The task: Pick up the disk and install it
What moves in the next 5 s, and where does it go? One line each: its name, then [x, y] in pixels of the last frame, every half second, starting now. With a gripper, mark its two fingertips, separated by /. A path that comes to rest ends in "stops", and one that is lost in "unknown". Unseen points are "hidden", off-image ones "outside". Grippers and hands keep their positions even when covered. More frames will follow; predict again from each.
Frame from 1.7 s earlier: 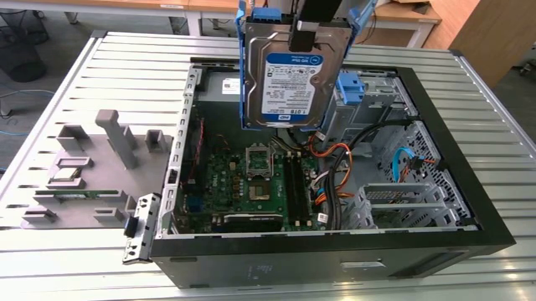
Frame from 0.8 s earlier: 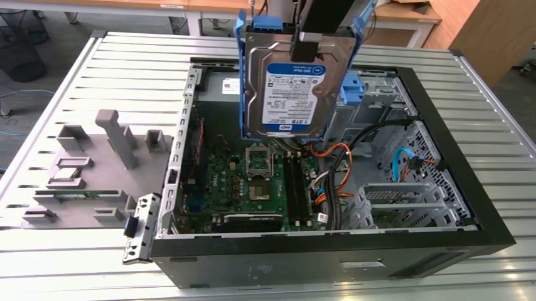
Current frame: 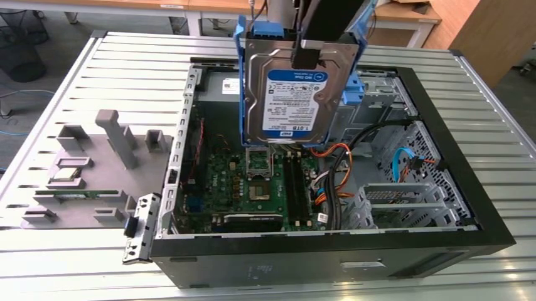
hard disk in blue caddy: [296, 90] [297, 92] [298, 94] [302, 95] [311, 95] [324, 96] [337, 96] [349, 97] [358, 97] [367, 97] [376, 98]
gripper: [296, 52]/[299, 67] [297, 55]/[300, 71] [298, 56]/[300, 72] [302, 56]/[305, 72] [312, 56]/[315, 72] [325, 56]/[329, 73] [340, 57]/[345, 73] [354, 57]/[360, 73] [368, 57]/[375, 73] [379, 57]/[387, 73] [388, 57]/[396, 73]

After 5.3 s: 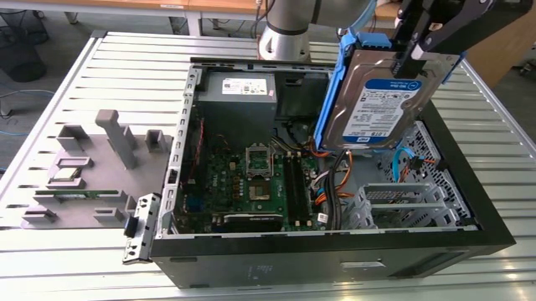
hard disk in blue caddy: [382, 98] [385, 100] [389, 104] [393, 110] [396, 116] [398, 122] [398, 129] [398, 135] [396, 140] [395, 143] [394, 145]
gripper: [391, 57]/[399, 73] [395, 59]/[403, 75] [400, 64]/[408, 80] [404, 69]/[413, 86] [409, 76]/[419, 94] [412, 82]/[422, 100] [413, 89]/[423, 108] [412, 95]/[421, 115] [409, 101]/[419, 120] [408, 105]/[417, 124] [407, 106]/[416, 126]

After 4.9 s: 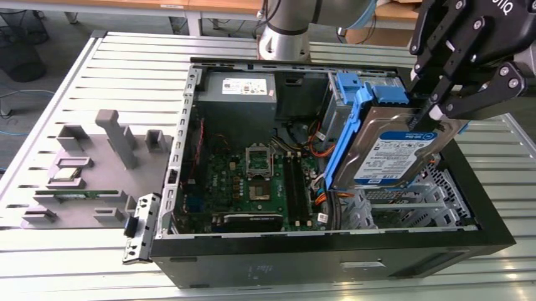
hard disk in blue caddy: [394, 145] [394, 145] [399, 145] [405, 145] [415, 145] [424, 145] [432, 145] [438, 145] [442, 146] [442, 148] [440, 150]
gripper: [407, 106]/[416, 126] [407, 106]/[416, 126] [412, 107]/[422, 126] [422, 107]/[432, 126] [433, 107]/[443, 126] [444, 107]/[454, 126] [452, 107]/[463, 126] [459, 107]/[471, 126] [464, 108]/[476, 126] [464, 110]/[476, 129] [461, 114]/[473, 132]

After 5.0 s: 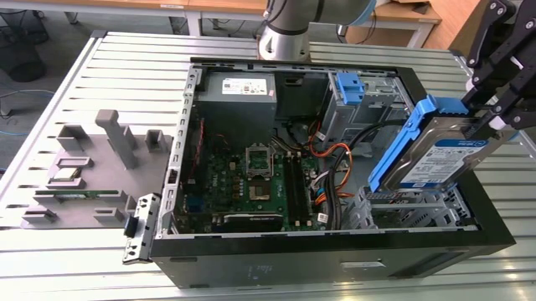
gripper: [461, 114]/[473, 132] [460, 116]/[471, 134] [459, 117]/[470, 135] [458, 118]/[469, 136] [458, 118]/[469, 137] [458, 119]/[469, 137] [457, 120]/[468, 138] stops

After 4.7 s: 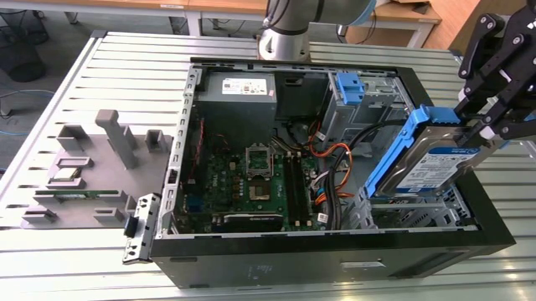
hard disk in blue caddy: [435, 157] [434, 158] [434, 158] [433, 158] [433, 159] [432, 161] [430, 163] [430, 163] [428, 165] [424, 169] [420, 173]
gripper: [455, 122]/[466, 141] [455, 123]/[465, 141] [455, 123]/[465, 141] [454, 124]/[464, 143] [454, 125]/[464, 143] [452, 127]/[462, 145] [450, 129]/[460, 147] [450, 129]/[460, 147] [448, 132]/[458, 150] [444, 137]/[454, 155] [440, 144]/[448, 161]

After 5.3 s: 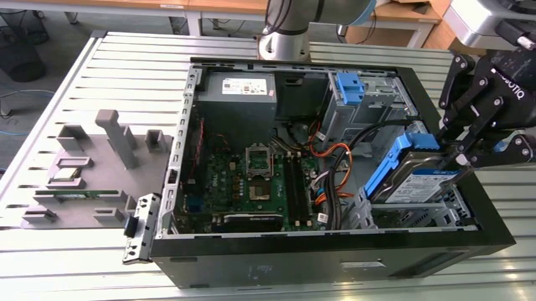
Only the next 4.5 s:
hard disk in blue caddy: [418, 176] [415, 178] [413, 181] [410, 184] [407, 186] [403, 189] [395, 199] [388, 209] stops
gripper: [438, 146]/[447, 163] [438, 146]/[446, 164] [434, 151]/[443, 168] [431, 155]/[439, 172] [427, 160]/[435, 177] [424, 164]/[431, 181] [423, 164]/[430, 181] stops

